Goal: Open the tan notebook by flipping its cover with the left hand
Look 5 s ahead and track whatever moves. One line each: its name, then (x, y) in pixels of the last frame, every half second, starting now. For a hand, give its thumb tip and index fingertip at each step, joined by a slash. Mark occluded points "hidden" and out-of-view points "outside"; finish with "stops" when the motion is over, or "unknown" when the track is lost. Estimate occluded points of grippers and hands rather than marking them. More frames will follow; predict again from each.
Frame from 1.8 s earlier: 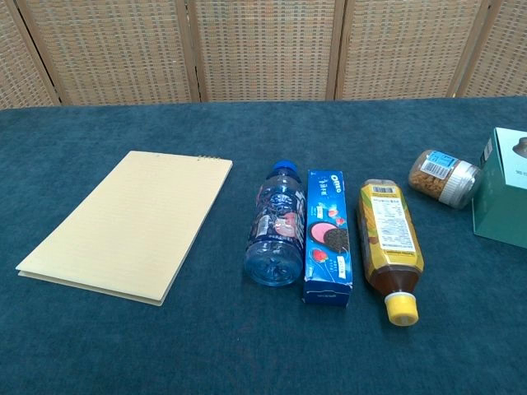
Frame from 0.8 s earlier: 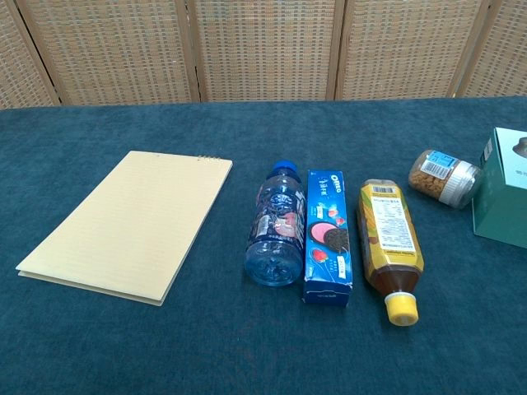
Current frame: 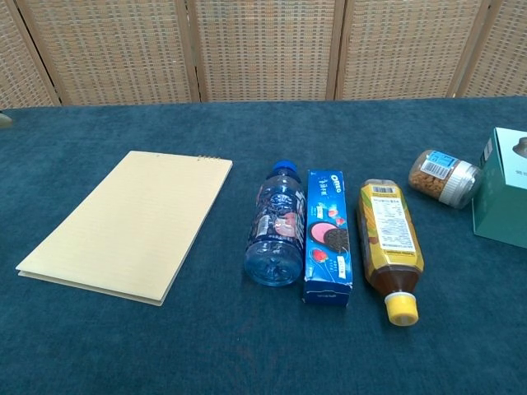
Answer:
tan spiral notebook: (131, 225) (131, 225) (131, 225) (131, 225) (132, 224) (137, 220) (144, 209) (153, 199) (156, 196) stops
five-fingered robot hand: (0, 221)/(13, 123) (49, 264)/(95, 162) (62, 275)/(109, 185) (74, 284)/(121, 201) (84, 286)/(129, 203) (93, 279)/(134, 200) (103, 261)/(140, 192) (116, 241)/(153, 187) (126, 225)/(163, 180) (130, 214)/(165, 169) (134, 204)/(165, 159)

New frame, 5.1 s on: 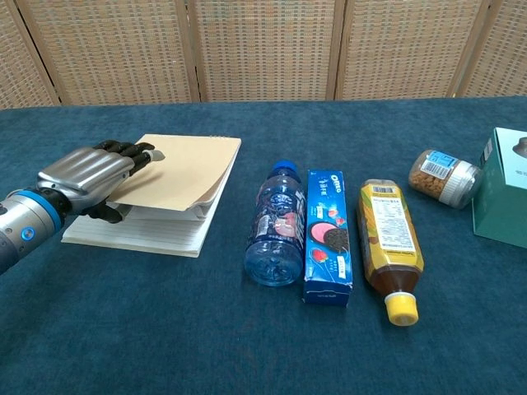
tan spiral notebook: (157, 193) (157, 191) (148, 196) (137, 204) (121, 219) (108, 237) (90, 259) (72, 282) (50, 304) (31, 326) (27, 332)
five-fingered robot hand: (134, 202)/(165, 157) (137, 185)/(151, 177) (123, 190)/(139, 180) (107, 199)/(125, 185) (90, 219)/(110, 202) (75, 237)/(100, 218) (48, 261)/(82, 237) (18, 284)/(61, 256) (2, 308)/(34, 276) (0, 340)/(7, 308) (0, 342)/(0, 309)

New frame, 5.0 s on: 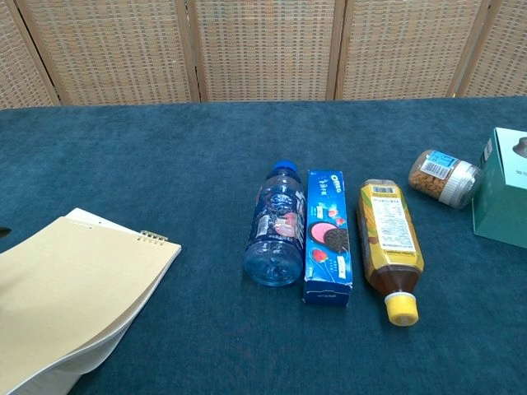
tan spiral notebook: (27, 332) (40, 314) (63, 279) (77, 251) (82, 239) (92, 229) (100, 228) (103, 227) (104, 227) (104, 227) (104, 234)
five-fingered robot hand: (0, 342)/(0, 309) (0, 283)/(11, 251) (25, 200)/(47, 178) (54, 137)/(75, 118) (72, 111)/(88, 95) (95, 86)/(110, 71) (122, 87)/(138, 73) (132, 88)/(148, 75) (135, 91)/(151, 78) (133, 94)/(149, 80) (122, 102)/(141, 78)

